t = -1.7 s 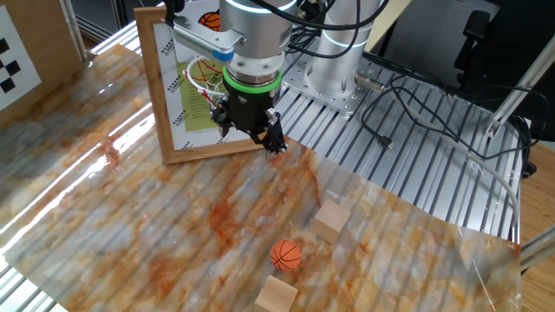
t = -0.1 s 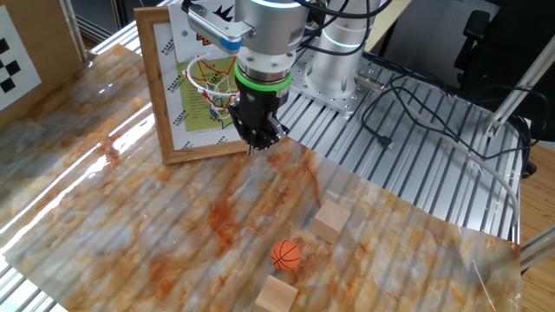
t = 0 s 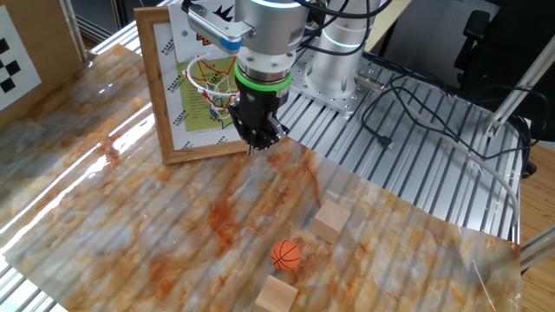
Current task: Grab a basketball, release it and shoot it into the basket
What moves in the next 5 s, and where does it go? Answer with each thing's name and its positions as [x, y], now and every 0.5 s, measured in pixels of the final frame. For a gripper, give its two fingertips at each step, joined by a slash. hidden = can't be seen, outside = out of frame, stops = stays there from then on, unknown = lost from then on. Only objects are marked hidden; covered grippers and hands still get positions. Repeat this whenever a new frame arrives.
gripper: [253, 154]/[253, 154] [256, 155]/[256, 155] [259, 165]/[259, 165] [268, 183]/[267, 183] [279, 215]/[270, 204] [283, 234]/[269, 211] [283, 234]/[268, 210] [283, 235]/[267, 211] [283, 233]/[267, 213] [275, 222]/[275, 221] [275, 222]/[275, 222]

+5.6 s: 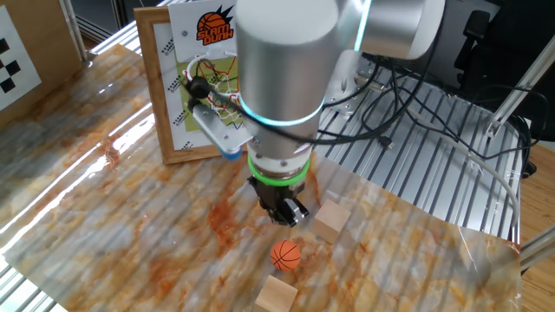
small orange basketball: [285, 256] [285, 256] [285, 256] [285, 256] [285, 256] [285, 256] [285, 256] [285, 256] [285, 256] [283, 239] [281, 224]
gripper: [278, 222]/[278, 222] [288, 230]/[285, 227] [299, 253]/[284, 236] [309, 271]/[283, 242] [306, 277]/[279, 248] [298, 272]/[270, 246] [302, 268]/[275, 242] [300, 268]/[276, 247] [297, 265]/[279, 249] [295, 247]/[276, 231] [294, 234]/[274, 218]

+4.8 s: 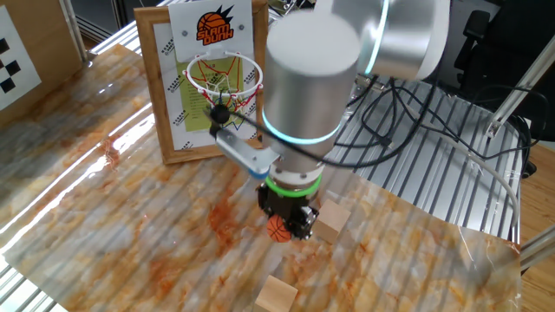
small orange basketball: [282, 227] [279, 213] [276, 196] [275, 185] [276, 181] [276, 183] [275, 183] [277, 182] [276, 179] [274, 159] [261, 127]
gripper: [294, 234]/[274, 218] [291, 216]/[270, 199] [288, 201]/[265, 184] [290, 193]/[267, 176] [289, 195]/[267, 176] [288, 193]/[269, 172] [287, 195]/[269, 174] [287, 196]/[269, 174] [287, 190]/[269, 169] [282, 162]/[263, 141] [260, 119]/[240, 101]

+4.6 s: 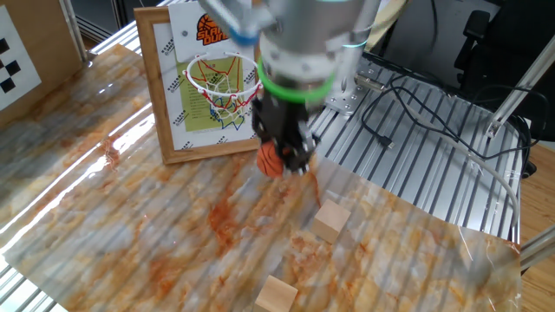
small orange basketball: [274, 159] [257, 119] [241, 78] [235, 68] [232, 64] [229, 61] [228, 58] [227, 50] [224, 44] [225, 45] [227, 48]
gripper: [282, 162]/[263, 141] [260, 119]/[240, 101] [249, 84]/[228, 67] [241, 70]/[220, 55] [240, 71]/[218, 57] [239, 71]/[220, 56] [238, 72]/[221, 55] [235, 58]/[217, 42] [233, 53]/[215, 40] [235, 55]/[218, 42] [236, 58]/[219, 45]

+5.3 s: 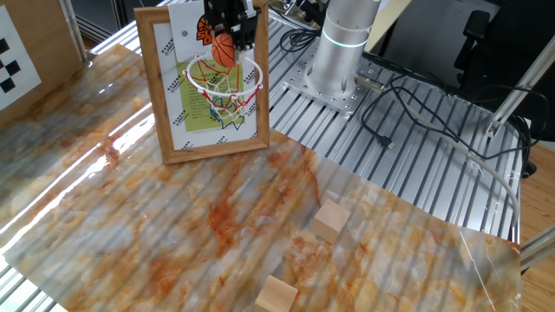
small orange basketball: [227, 49] [245, 183] [214, 240] [195, 275] hidden hidden hidden hidden hidden hidden hidden
wooden cube: [276, 297] [276, 297] [281, 304] [284, 309] stops
gripper: [236, 62]/[221, 48] [242, 63]/[215, 40] [244, 63]/[214, 38] [245, 65]/[215, 40] [246, 67]/[216, 43] [247, 70]/[222, 53] [252, 71]/[224, 57] [258, 72]/[231, 60] stops

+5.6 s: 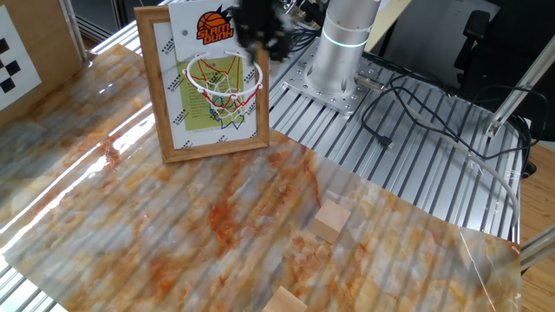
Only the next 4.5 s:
gripper: [276, 74]/[256, 65] [265, 77]/[263, 76] [264, 77]/[264, 77] [264, 76]/[264, 76] [264, 77]/[264, 77] [265, 76]/[265, 76] [264, 76]/[264, 76] [264, 77]/[264, 77] [263, 99]/[263, 99] [257, 153]/[257, 153]

